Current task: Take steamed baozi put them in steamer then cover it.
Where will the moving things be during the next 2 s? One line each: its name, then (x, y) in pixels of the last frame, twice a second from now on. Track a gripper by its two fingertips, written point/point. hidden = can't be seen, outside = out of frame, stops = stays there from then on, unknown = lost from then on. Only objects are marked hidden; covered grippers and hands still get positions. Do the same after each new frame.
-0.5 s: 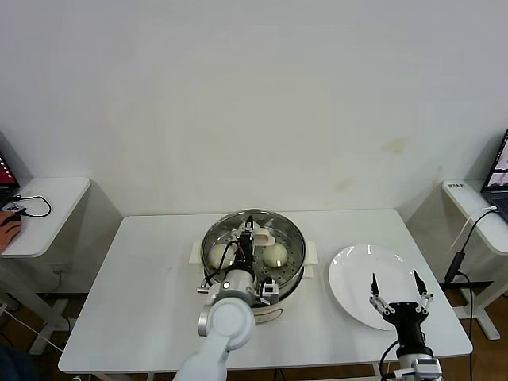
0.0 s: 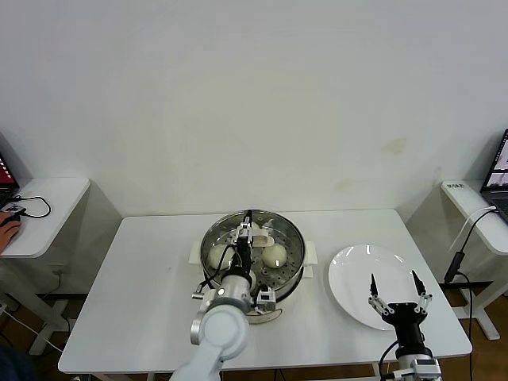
robot's left gripper: (252, 214)/(253, 233) (244, 222)/(249, 247) (175, 229)/(207, 250) (128, 284)/(168, 288) (116, 314)/(156, 311)
robot's right gripper: (414, 272)/(376, 273) (412, 272)/(374, 274) (407, 277)/(370, 280) (389, 301)/(355, 306) (375, 321)/(341, 328)

